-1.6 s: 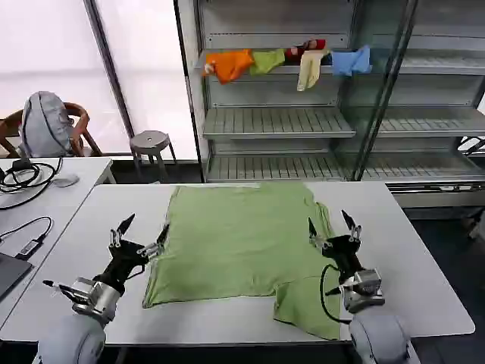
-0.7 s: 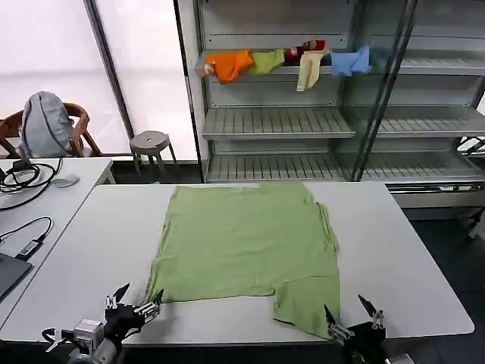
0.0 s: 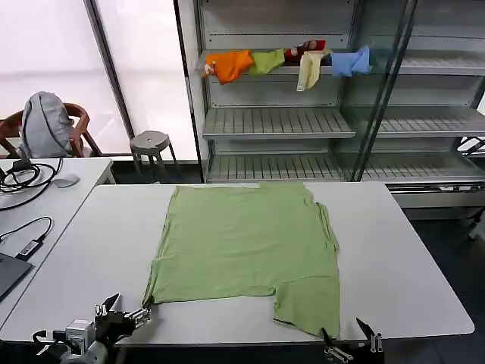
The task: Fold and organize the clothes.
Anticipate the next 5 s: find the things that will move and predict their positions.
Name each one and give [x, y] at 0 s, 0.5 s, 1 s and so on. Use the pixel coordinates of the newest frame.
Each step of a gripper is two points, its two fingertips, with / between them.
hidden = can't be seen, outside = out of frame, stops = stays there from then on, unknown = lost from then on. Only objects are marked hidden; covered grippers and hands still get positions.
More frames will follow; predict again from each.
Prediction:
green polo shirt: [249, 249] [249, 248] [249, 246] [249, 241] [249, 232] [246, 224] stops
robot's left gripper: [137, 298]/[137, 298] [144, 303]/[144, 303] [147, 290]/[148, 291] [152, 261]/[152, 261] [158, 241]/[159, 241] [160, 236]/[160, 236] [161, 233]/[162, 233] [161, 226]/[161, 226] [152, 228]/[174, 230] [143, 226]/[166, 228] [155, 242]/[163, 243]
robot's right gripper: [334, 323]/[334, 323] [329, 323]/[329, 323] [330, 289]/[330, 289] [328, 256]/[328, 256] [319, 231]/[319, 231] [321, 219]/[321, 219] [322, 211]/[322, 211] [321, 209]/[321, 209] [308, 213]/[333, 210] [319, 219]/[344, 216] [333, 241]/[333, 241]

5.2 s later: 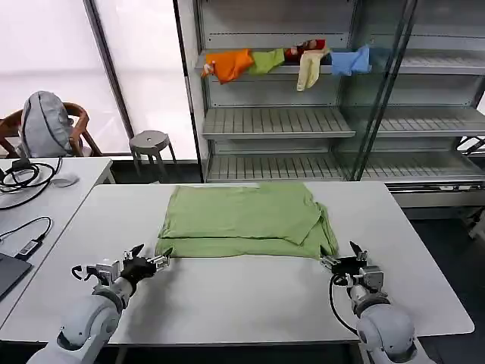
green polo shirt: [246, 221] [246, 221] [243, 224] [247, 241] [248, 251] [248, 261] [249, 267] stops
robot's left gripper: [159, 248]/[160, 248] [159, 253]/[160, 253] [157, 257]/[157, 257] [150, 281]/[150, 281] [133, 304]/[162, 310] [130, 300]/[160, 308] [132, 262]/[162, 269] [139, 233]/[165, 237] [150, 222]/[173, 225] stops
robot's right gripper: [330, 245]/[330, 245] [322, 249]/[322, 249] [327, 255]/[327, 255] [340, 272]/[340, 272] [332, 300]/[361, 292] [330, 297]/[359, 288] [320, 246]/[349, 240] [301, 207]/[326, 202] [298, 193]/[321, 191] [284, 190]/[305, 188] [279, 196]/[299, 193]

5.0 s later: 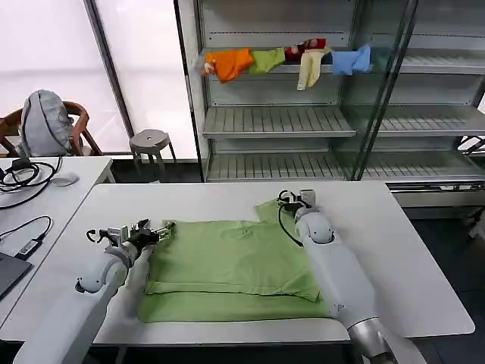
green polo shirt: [248, 267] [246, 266] [244, 265] [244, 264] [244, 267] [244, 271] [243, 275] [245, 278] [247, 280] stops
robot's left gripper: [151, 220]/[173, 223] [164, 222]/[164, 222] [166, 223]/[167, 223] [163, 219]/[164, 219] [164, 223]/[165, 223] [158, 229]/[159, 229] [156, 236]/[157, 236] [158, 247]/[158, 247] [161, 254]/[162, 254] [161, 257]/[161, 257] [160, 261]/[161, 261]
robot's right gripper: [279, 196]/[299, 193] [286, 195]/[286, 195] [286, 196]/[286, 196] [290, 192]/[290, 192] [297, 194]/[297, 194] [300, 202]/[300, 202] [308, 216]/[308, 216] [314, 226]/[314, 226] [319, 229]/[319, 229] [319, 233]/[319, 233] [322, 236]/[322, 236]

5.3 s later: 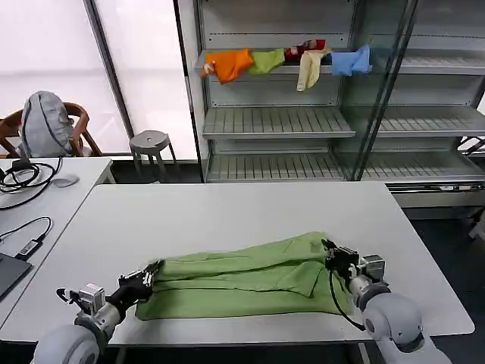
green polo shirt: [249, 281] [249, 281] [249, 281] [249, 281] [249, 281] [246, 281] [227, 278] [207, 276] [200, 274] [212, 273] [223, 273]
robot's left gripper: [149, 261]/[174, 267] [149, 255]/[174, 261] [149, 259]/[175, 261] [142, 271]/[169, 270] [154, 279]/[155, 279] [157, 281]/[158, 281] [124, 271]/[125, 272] [97, 242]/[98, 242] [157, 238]/[158, 238] [214, 242]/[214, 242] [238, 243]/[238, 243]
robot's right gripper: [309, 241]/[333, 236] [304, 248]/[329, 240] [312, 246]/[338, 239] [314, 247]/[341, 239] [316, 247]/[343, 239] [316, 247]/[344, 238] [318, 248]/[346, 238] [318, 245]/[346, 236] [329, 242]/[358, 233] [337, 241]/[367, 233] [336, 242]/[366, 234]

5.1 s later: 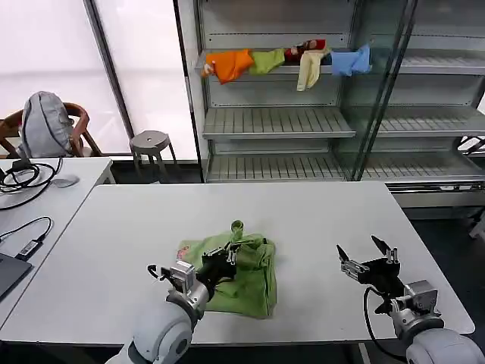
green polo shirt: [226, 273] [227, 274] [226, 276] [226, 276] [226, 276] [226, 276] [227, 276] [229, 277] [196, 270] [139, 258] [146, 258]
robot's left gripper: [240, 242]/[240, 242] [233, 238]/[259, 244] [240, 229]/[266, 235] [199, 230]/[225, 233] [167, 253]/[194, 254] [170, 260]/[197, 260] [187, 268]/[188, 268] [190, 275]/[191, 275] [189, 270]/[189, 270] [115, 236]/[116, 236] [117, 222]/[118, 222]
robot's right gripper: [336, 242]/[366, 234] [335, 242]/[365, 233] [333, 241]/[363, 233] [332, 238]/[361, 229] [329, 240]/[358, 231] stops

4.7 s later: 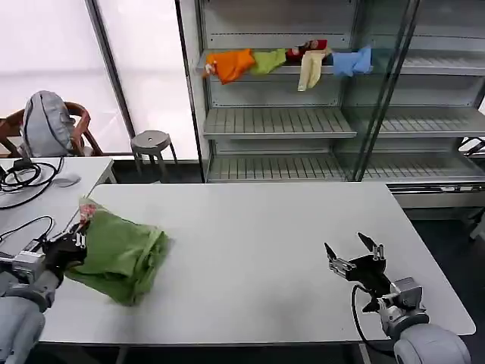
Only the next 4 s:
green polo shirt: [116, 253] [166, 260] [204, 262] [220, 262] [230, 265] stops
robot's left gripper: [87, 224]/[88, 225] [169, 237]/[170, 238] [235, 243]/[236, 243] [236, 228]/[263, 236] [235, 211]/[263, 219] [157, 198]/[186, 205] [137, 208]/[167, 216] [126, 209]/[158, 217] [131, 204]/[164, 214]
robot's right gripper: [324, 240]/[353, 231] [327, 243]/[356, 234] [333, 237]/[363, 228] [344, 225]/[376, 216] [347, 220]/[378, 212] [340, 213]/[371, 206] [318, 208]/[347, 201] [311, 204]/[340, 196] [315, 202]/[344, 194]

